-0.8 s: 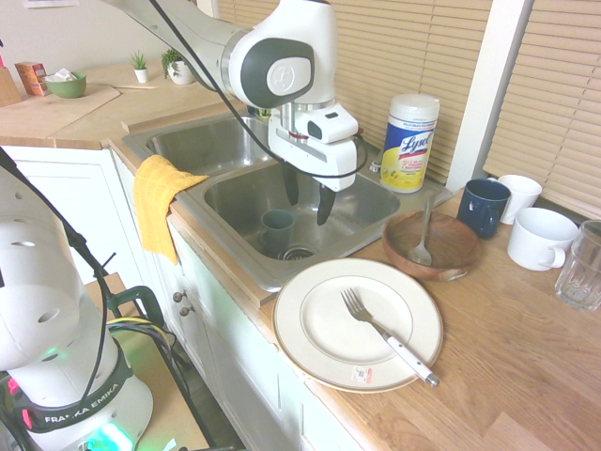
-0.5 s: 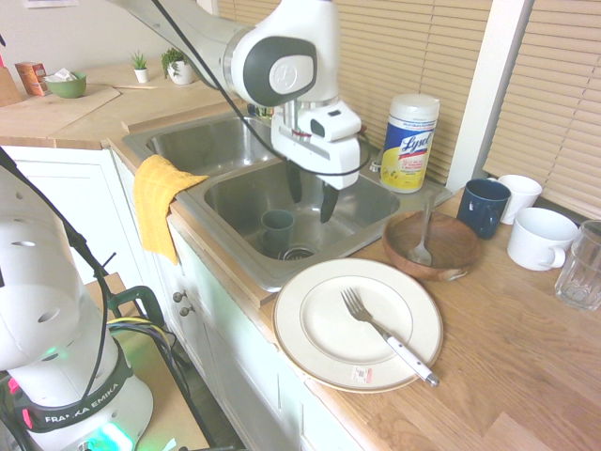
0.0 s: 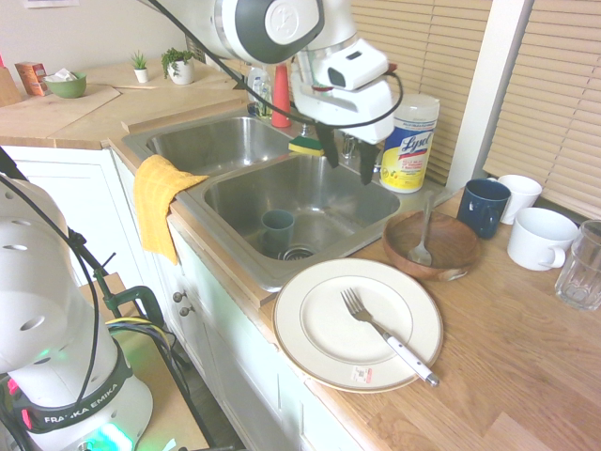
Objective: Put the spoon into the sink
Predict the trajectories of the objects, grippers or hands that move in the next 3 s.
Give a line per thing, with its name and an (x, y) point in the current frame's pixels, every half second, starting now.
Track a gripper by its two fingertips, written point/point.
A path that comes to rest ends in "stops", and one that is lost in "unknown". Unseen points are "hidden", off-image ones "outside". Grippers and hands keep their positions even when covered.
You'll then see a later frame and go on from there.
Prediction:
metal spoon: (424, 232) (424, 232) (424, 232) (425, 232) (430, 235) (434, 239) (426, 208)
robot gripper: (334, 167)/(365, 185) (390, 193)/(425, 211) (410, 227)/(445, 243) (419, 241)/(444, 249) (428, 243)/(438, 246) (432, 242)/(438, 245) (426, 202)/(433, 205)

